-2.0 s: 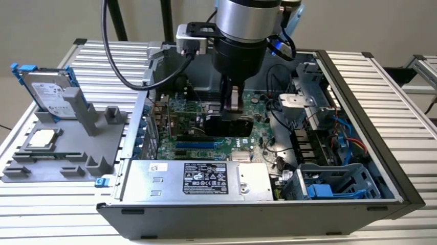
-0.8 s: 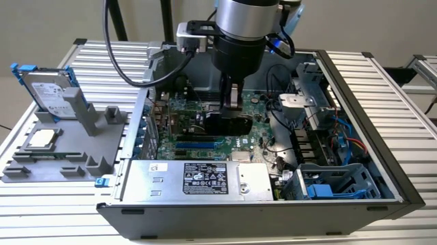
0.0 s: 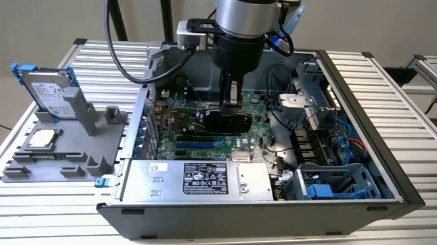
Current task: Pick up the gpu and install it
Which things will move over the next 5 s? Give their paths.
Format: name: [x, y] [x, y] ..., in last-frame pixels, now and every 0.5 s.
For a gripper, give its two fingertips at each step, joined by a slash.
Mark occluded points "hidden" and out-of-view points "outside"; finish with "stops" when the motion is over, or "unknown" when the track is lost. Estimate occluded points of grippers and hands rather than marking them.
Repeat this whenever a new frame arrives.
graphics card with black cooler: [214, 120] [214, 120] [214, 120] [214, 120] [213, 120] [213, 119] [213, 120] [210, 122] [208, 125] [205, 126] [202, 127]
gripper: [224, 118]/[224, 118] [224, 118]/[224, 118] [224, 118]/[224, 118] [224, 118]/[224, 118] [223, 117]/[223, 117] [223, 117]/[223, 117] [223, 118]/[223, 118] [221, 120]/[221, 120] [218, 122]/[218, 122] [216, 123]/[216, 123] [213, 124]/[213, 124]

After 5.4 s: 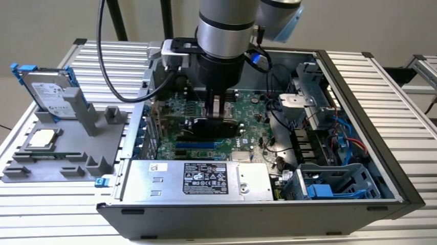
graphics card with black cooler: [201, 127] [200, 129] [199, 130] [198, 131] [196, 132] [195, 133] stops
gripper: [211, 125]/[211, 125] [210, 126]/[210, 126] [210, 127]/[210, 127] [208, 128]/[208, 128] [207, 129]/[207, 129] [206, 130]/[206, 130] stops

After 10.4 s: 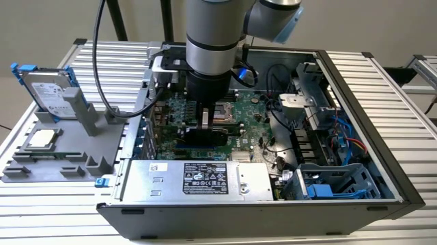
gripper: [203, 134]/[203, 134] [203, 134]/[203, 134] [202, 134]/[202, 134] [202, 135]/[202, 135] [202, 135]/[202, 135] [202, 135]/[202, 135] [201, 136]/[201, 136] [201, 137]/[201, 137] [201, 137]/[201, 137] [201, 135]/[201, 138] [202, 118]/[201, 149]

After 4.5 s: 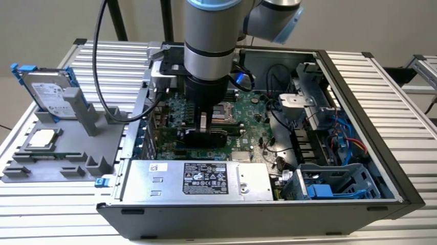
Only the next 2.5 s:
gripper: [201, 135]/[201, 138] [202, 118]/[201, 149] [202, 118]/[201, 149] [202, 114]/[201, 145] [202, 109]/[202, 140] [203, 107]/[202, 139]

